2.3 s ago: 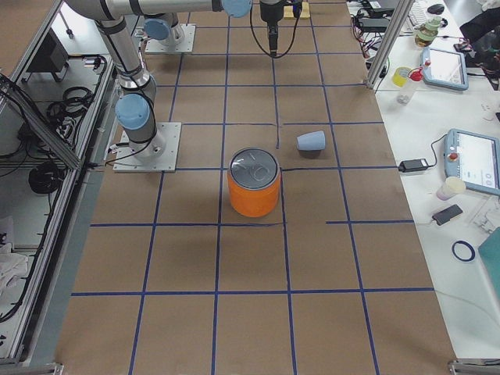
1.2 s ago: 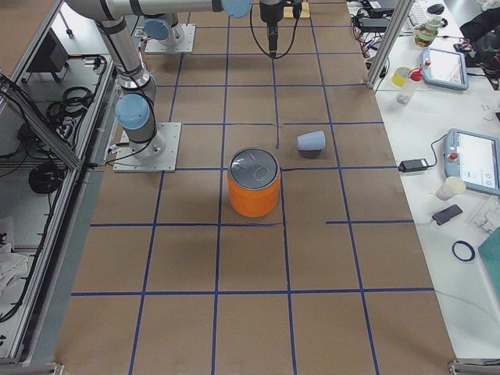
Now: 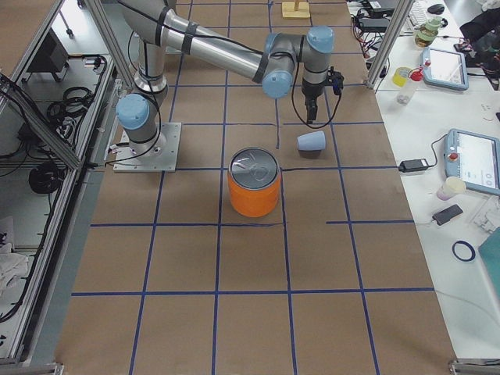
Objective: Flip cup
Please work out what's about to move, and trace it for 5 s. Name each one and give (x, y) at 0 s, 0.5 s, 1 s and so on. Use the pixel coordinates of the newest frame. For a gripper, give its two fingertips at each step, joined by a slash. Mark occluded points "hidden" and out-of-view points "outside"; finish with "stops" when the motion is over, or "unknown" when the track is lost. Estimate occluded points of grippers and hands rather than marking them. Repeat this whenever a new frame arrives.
light blue cup: (311, 141) (311, 141) (311, 141) (304, 119) (296, 91) (287, 65) (287, 67) stops
robot's right gripper: (308, 106)/(309, 123) (316, 128)/(318, 144) (314, 135)/(317, 150) (314, 119)/(319, 132) (296, 74)/(306, 83) (282, 61)/(297, 64) (281, 69)/(296, 66) (277, 71)/(291, 68) (276, 68)/(293, 64) (272, 52)/(292, 51) (256, 46)/(276, 52)

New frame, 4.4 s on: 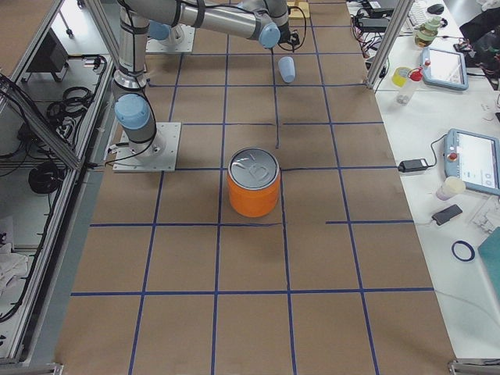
light blue cup: (286, 70) (286, 70) (286, 70) (286, 70) (286, 70) (286, 70) (286, 70) (286, 70) (288, 68) (290, 64) (293, 52)
robot's left gripper: outside outside/(267, 2) (277, 11)/(278, 12) (285, 29)/(285, 29) (289, 45)/(290, 43) (289, 58)/(290, 54) (286, 63)/(288, 58) (285, 66)/(289, 61) (288, 65)/(290, 64) (292, 60)/(292, 60) (297, 52)/(298, 51)
robot's right gripper: (274, 55)/(293, 53) (260, 47)/(281, 52) (248, 42)/(262, 55) (260, 39)/(261, 56) (271, 40)/(269, 56) (269, 45)/(267, 60) (272, 45)/(269, 60) stops

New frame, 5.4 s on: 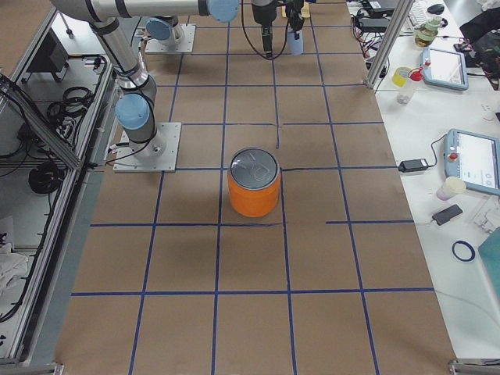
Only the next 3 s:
light blue cup: (295, 42) (298, 30) (300, 24) (300, 26) stops
robot's left gripper: (297, 41)/(297, 41) (295, 28)/(295, 28) (299, 27)/(299, 27) (297, 31)/(297, 32) (299, 26)/(298, 32) (297, 18)/(296, 26) (286, 4)/(284, 13)

